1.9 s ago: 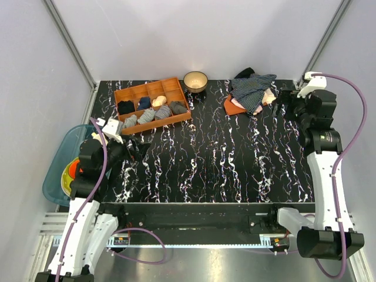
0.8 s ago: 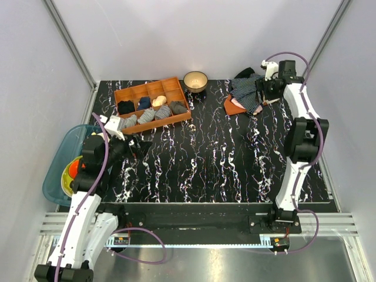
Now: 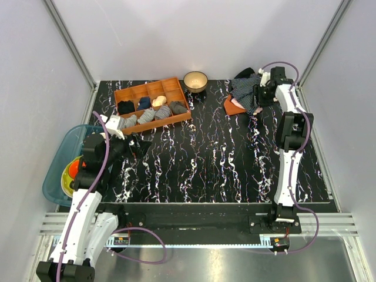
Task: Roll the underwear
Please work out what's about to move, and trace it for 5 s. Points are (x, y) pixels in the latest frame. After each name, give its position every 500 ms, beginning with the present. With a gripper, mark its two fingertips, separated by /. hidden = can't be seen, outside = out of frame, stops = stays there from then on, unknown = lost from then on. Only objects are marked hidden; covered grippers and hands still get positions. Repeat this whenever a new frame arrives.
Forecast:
navy striped underwear: (251, 91) (250, 92) (250, 92) (250, 92) (250, 92) (251, 91) (267, 80) (242, 116) (208, 141) (219, 144) (219, 144)
left gripper: (152, 142)/(142, 157) (152, 142)/(142, 157) (152, 142)/(142, 157) (152, 143)/(142, 158) (152, 143)/(142, 158) (152, 143)/(142, 158) (152, 143)/(142, 158) (153, 143)/(142, 158) (159, 147)/(145, 162) (176, 165)/(163, 172) (188, 165)/(175, 173)
right gripper: (254, 89)/(256, 106) (258, 89)/(260, 104) (258, 90)/(260, 104) (259, 92)/(260, 105) (261, 96)/(262, 104) (264, 93)/(264, 98) (280, 58)/(281, 63) (230, 90)/(233, 94) (237, 122)/(240, 126) (246, 136)/(256, 148) (228, 158)/(241, 163)

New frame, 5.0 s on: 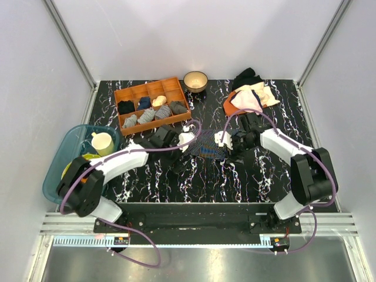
navy striped underwear: (219, 144) (217, 144) (216, 146) (214, 152) (216, 154) (216, 155) (215, 155) (216, 154) (225, 151) (229, 149) (229, 149)
left gripper: (188, 165)/(176, 173) (190, 158)/(181, 163) (189, 156)/(186, 157) (190, 148)/(187, 149) (194, 134)/(190, 134) (183, 129)/(177, 134) (163, 136)/(153, 150) (162, 151)/(151, 165) (163, 153)/(152, 166) stops
right gripper: (228, 159)/(241, 163) (229, 156)/(237, 159) (231, 156)/(236, 158) (238, 153)/(243, 155) (240, 137)/(245, 140) (233, 142)/(242, 145) (223, 160)/(236, 163) (231, 155)/(236, 159) (242, 145)/(251, 151) (240, 137)/(251, 144) (224, 133)/(237, 135)

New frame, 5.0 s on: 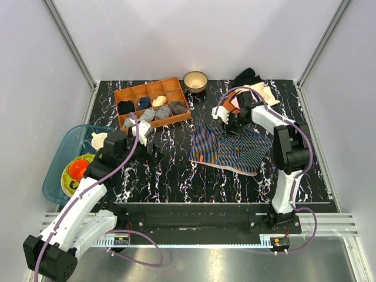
left gripper: (164, 154)/(153, 167) (165, 155)/(154, 168) (166, 156)/(154, 168) (166, 156)/(154, 169) (166, 156)/(154, 169) (168, 157)/(156, 169) (197, 176)/(183, 185) (232, 192)/(218, 198) (247, 194)/(236, 199) (242, 191)/(235, 196) (236, 190)/(231, 192)
right gripper: (224, 133)/(237, 135) (225, 130)/(238, 136) (237, 155)/(250, 158) (247, 175)/(257, 175) (229, 182)/(237, 183) (216, 179)/(228, 180) (251, 167)/(265, 169) (273, 165)/(286, 168) (274, 165)/(287, 168) (273, 166)/(286, 169) (270, 167)/(282, 171)

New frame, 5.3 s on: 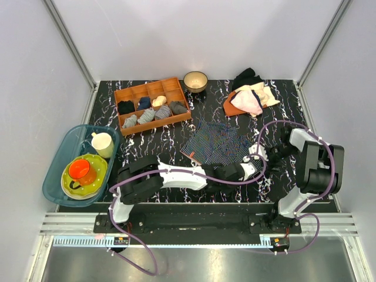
navy striped underwear: (224, 153) (225, 156) (229, 163) (230, 160) (222, 154) stops
left gripper: (233, 190)/(229, 192) (226, 196)/(222, 197) (220, 197)/(216, 198) (212, 176)/(208, 177) (194, 157)/(190, 158) (189, 151)/(184, 152) (190, 151)/(183, 153) (194, 151)/(184, 152) (188, 149)/(178, 150) (189, 144)/(177, 150) (195, 154)/(184, 159)
right gripper: (266, 167)/(276, 171) (266, 169)/(271, 172) (267, 173)/(272, 175) (252, 150)/(257, 152) (231, 130)/(236, 132) (223, 124)/(230, 126) (220, 124)/(231, 127) (217, 127)/(230, 130) (217, 130)/(230, 132) (229, 140)/(243, 144) (236, 149)/(250, 152)

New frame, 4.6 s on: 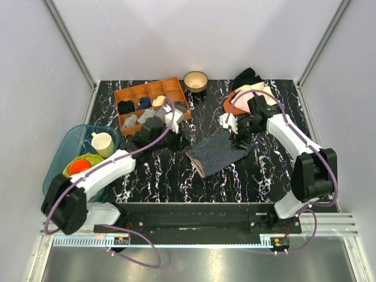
navy striped underwear: (219, 153) (219, 153) (219, 153) (219, 153) (219, 153) (222, 154) (221, 155) (221, 147) (220, 149) (225, 160) (224, 163)
left gripper: (190, 143)/(178, 151) (197, 158)/(186, 162) (205, 155)/(193, 164) (202, 172)/(193, 179) (202, 179)/(195, 184) (202, 180)/(197, 183) (201, 174)/(197, 176) (194, 159)/(190, 161) (194, 162)/(189, 163) (202, 179)/(191, 178) (198, 162)/(186, 164)
right gripper: (233, 145)/(248, 148) (238, 150)/(251, 153) (242, 156)/(255, 157) (242, 156)/(254, 156) (244, 156)/(253, 156) (248, 157)/(254, 157) (249, 151)/(253, 151) (242, 137)/(248, 136) (241, 141)/(252, 139) (247, 159)/(259, 158) (239, 145)/(252, 144)

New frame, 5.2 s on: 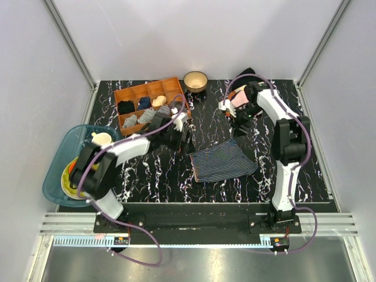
navy striped underwear: (223, 163) (223, 163) (222, 163) (221, 161) (218, 156) (217, 158) (219, 163) (221, 164) (222, 164) stops
left gripper: (195, 151)/(183, 155) (196, 153)/(186, 154) (194, 153)/(187, 154) (192, 155)/(187, 155) (191, 150)/(187, 151) (193, 154)/(189, 155) (198, 163)/(194, 165) (203, 169)/(199, 171) (205, 173)/(200, 176) (207, 177)/(200, 182) (209, 180)/(199, 187)
right gripper: (234, 136)/(247, 133) (229, 143)/(239, 141) (230, 143)/(238, 141) (230, 138)/(236, 137) (230, 134)/(236, 134) (234, 140)/(239, 140) (238, 152)/(243, 152) (241, 156)/(247, 156) (242, 156)/(250, 156) (243, 154)/(253, 155) (244, 153)/(256, 153)

